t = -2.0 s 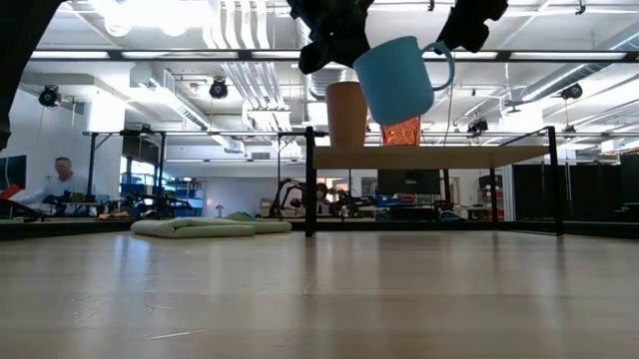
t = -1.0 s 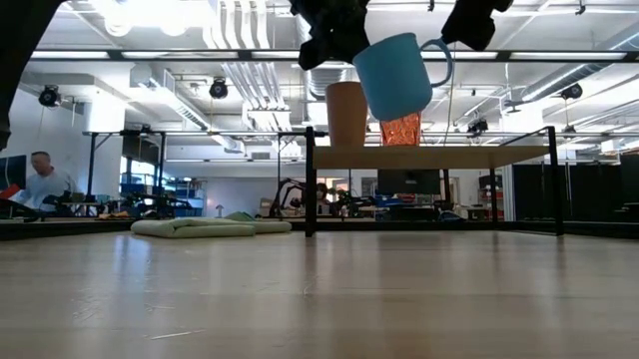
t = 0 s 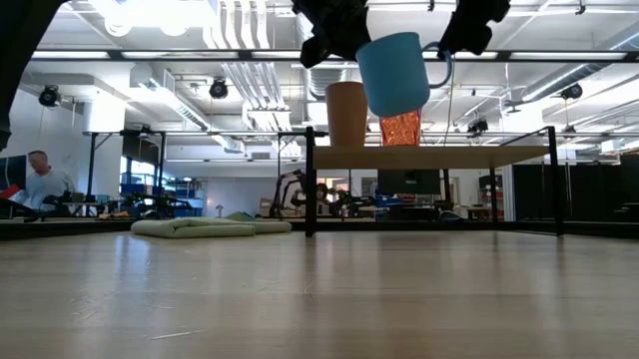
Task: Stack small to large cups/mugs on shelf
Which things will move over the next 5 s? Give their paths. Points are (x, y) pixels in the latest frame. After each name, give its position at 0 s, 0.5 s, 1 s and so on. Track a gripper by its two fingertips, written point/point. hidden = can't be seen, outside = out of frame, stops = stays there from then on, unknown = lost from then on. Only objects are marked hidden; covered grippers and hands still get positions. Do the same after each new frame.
blue mug: (397, 74) (397, 70) (410, 79) (449, 104) (471, 101) (472, 123) stops
robot's left gripper: (376, 57)/(376, 57) (377, 57)/(377, 57) (379, 50)/(385, 42) (370, 12)/(376, 2) (364, 4)/outside (361, 1)/outside (360, 0)/outside outside outside outside outside
robot's right gripper: (439, 52)/(438, 58) (438, 52)/(437, 56) (449, 60)/(449, 63) (479, 75)/(482, 76) (498, 79)/(502, 79) (494, 105)/(498, 105) (491, 109)/(499, 109) (472, 55)/(479, 58) outside outside outside

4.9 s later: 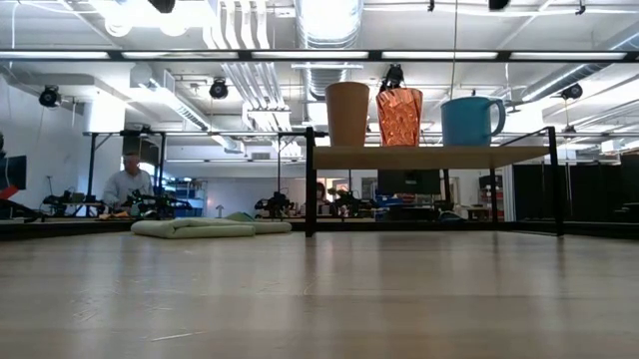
robot's left gripper: outside outside outside (156, 20)/(149, 7) (167, 52)/(162, 40) (171, 91)/(168, 81) (169, 111)/(167, 101) stops
robot's right gripper: outside (489, 16)/(486, 23) (509, 20)/(506, 26) (502, 42)/(499, 48) (495, 58)/(493, 64) (493, 74)/(491, 80) (492, 92)/(490, 97) stops

